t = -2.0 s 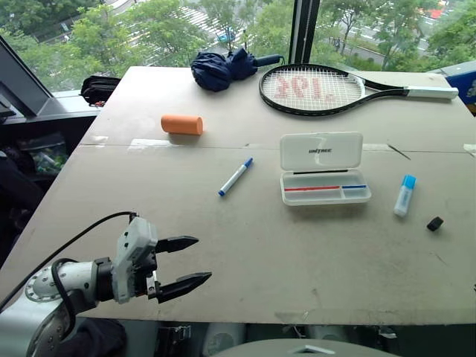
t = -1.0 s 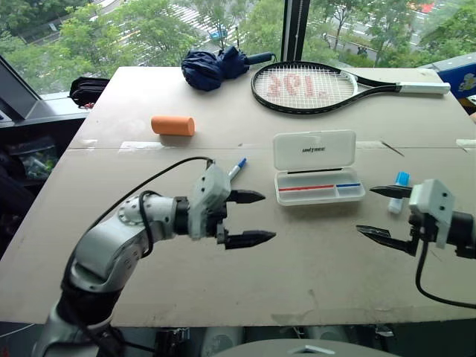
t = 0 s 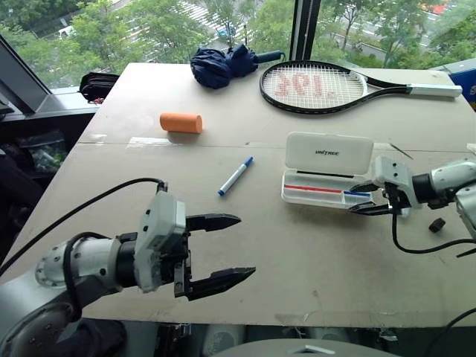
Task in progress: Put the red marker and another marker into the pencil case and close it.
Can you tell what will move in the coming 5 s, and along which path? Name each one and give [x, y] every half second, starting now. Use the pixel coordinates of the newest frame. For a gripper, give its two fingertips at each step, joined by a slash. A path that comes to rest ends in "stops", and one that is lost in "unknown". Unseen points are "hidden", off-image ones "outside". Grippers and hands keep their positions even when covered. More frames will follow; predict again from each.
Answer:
translucent white pencil case: [328, 171] [331, 170] [314, 183] [316, 183] [319, 183] [322, 183] stops
white marker with blue cap: [236, 176] [235, 176] [234, 176] [235, 176] [235, 176] [237, 176] [267, 180] [317, 181] [319, 196] [318, 189] [320, 190]
left gripper: [241, 220]/[256, 269] [240, 231]/[251, 283] [220, 251]/[228, 306] [217, 224]/[231, 264] [214, 197]/[234, 221] [219, 172]/[242, 182] [252, 178]/[264, 187] [303, 180]/[307, 187] [310, 182]/[314, 202] [281, 177]/[286, 207] [274, 198]/[280, 233]
right gripper: [350, 190]/[348, 210] [350, 205]/[347, 211] [341, 216]/[340, 222] [353, 206]/[347, 227] [366, 195]/[353, 232] [384, 190]/[362, 239] [393, 205]/[367, 248] [402, 221]/[372, 260] [424, 232]/[385, 266] [400, 190]/[396, 196] [415, 192]/[399, 196]

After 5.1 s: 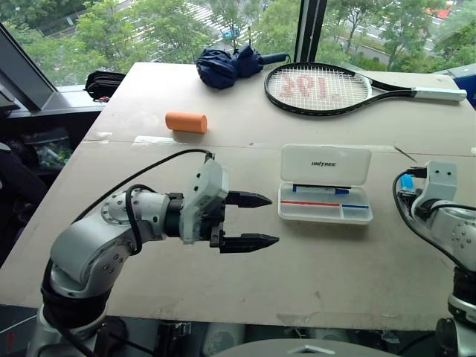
translucent white pencil case: [325, 184] [314, 181] [321, 182] [322, 186] [319, 188] [318, 188] [319, 188] [321, 188] [322, 189] [318, 188] [315, 187]
white marker with blue cap: [321, 190] [309, 187] [315, 188] [317, 194] [317, 202] [315, 201] [316, 200] [318, 201] [319, 202] [315, 201] [312, 201]
clear tube with light blue cap: [408, 195] [358, 195] [310, 206] [312, 212] [311, 215] [310, 215] [309, 215] [308, 215] [309, 215] [305, 215] [303, 215]
small black and red item: hidden hidden hidden hidden hidden hidden hidden hidden [437, 225] [425, 218] [403, 208]
left gripper: [272, 202]/[279, 239] [251, 209]/[255, 246] [228, 229]/[233, 268] [223, 230]/[227, 270] [247, 226]/[248, 269] [257, 226]/[256, 270] [251, 229]/[251, 272] [247, 231]/[249, 273] [253, 229]/[254, 273] [261, 228]/[261, 272] [261, 228]/[263, 271]
right gripper: [418, 193]/[399, 196] [360, 190]/[354, 204] [306, 197]/[305, 213] [312, 192]/[311, 214] [385, 203]/[372, 218] [374, 211]/[366, 217] [340, 207]/[338, 211] [370, 201]/[364, 205] [424, 203]/[408, 202] [429, 213]/[412, 209] [404, 205]/[395, 212]

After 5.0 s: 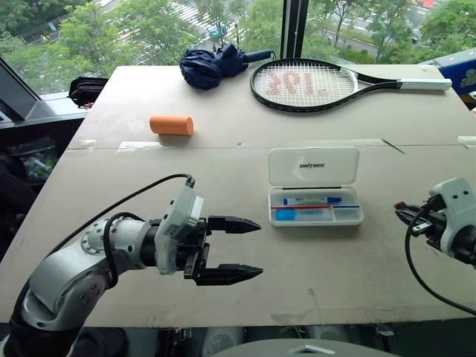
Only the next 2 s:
translucent white pencil case: [315, 187] [317, 187] [318, 187] [316, 191] [315, 210]
small black and red item: [403, 208] [354, 211] [350, 212] [348, 212] [346, 213]
left gripper: [261, 228]/[263, 271] [256, 229]/[259, 271] [251, 227]/[257, 270] stops
right gripper: [404, 205]/[395, 212] [353, 201]/[352, 212] [359, 179]/[358, 190] [359, 144]/[358, 147] [337, 192]/[336, 196]

